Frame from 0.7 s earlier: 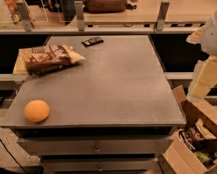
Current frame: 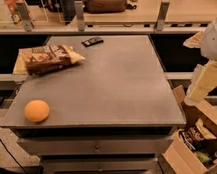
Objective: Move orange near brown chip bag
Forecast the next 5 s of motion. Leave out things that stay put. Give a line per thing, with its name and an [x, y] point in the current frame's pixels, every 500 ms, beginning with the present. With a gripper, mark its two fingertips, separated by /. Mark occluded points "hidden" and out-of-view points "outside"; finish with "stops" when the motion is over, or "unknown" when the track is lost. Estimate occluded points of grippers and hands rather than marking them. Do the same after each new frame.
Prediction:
robot gripper: [184, 44]/[188, 103] [153, 57]/[157, 112] [122, 65]/[126, 116] [100, 70]/[105, 119] [97, 74]/[101, 122] [81, 76]/[85, 126] [65, 79]/[68, 129] [58, 80]/[60, 130] [51, 82]/[52, 132] [52, 85]/[48, 134] [46, 92]/[41, 129]

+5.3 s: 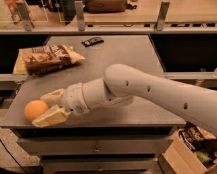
orange: [37, 111] [28, 115] [23, 116] [31, 100] [42, 85] [49, 79] [55, 76] [57, 74] [57, 72] [64, 72] [69, 69]
robot gripper: [41, 99]/[34, 124] [32, 102]/[26, 122] [27, 103]/[21, 122] [35, 88]/[29, 106] [45, 73]/[40, 91] [53, 68]/[48, 84] [59, 66]/[54, 81] [60, 64]/[55, 79] [60, 62]/[54, 77] [65, 54]/[55, 87] [66, 50]/[56, 91]

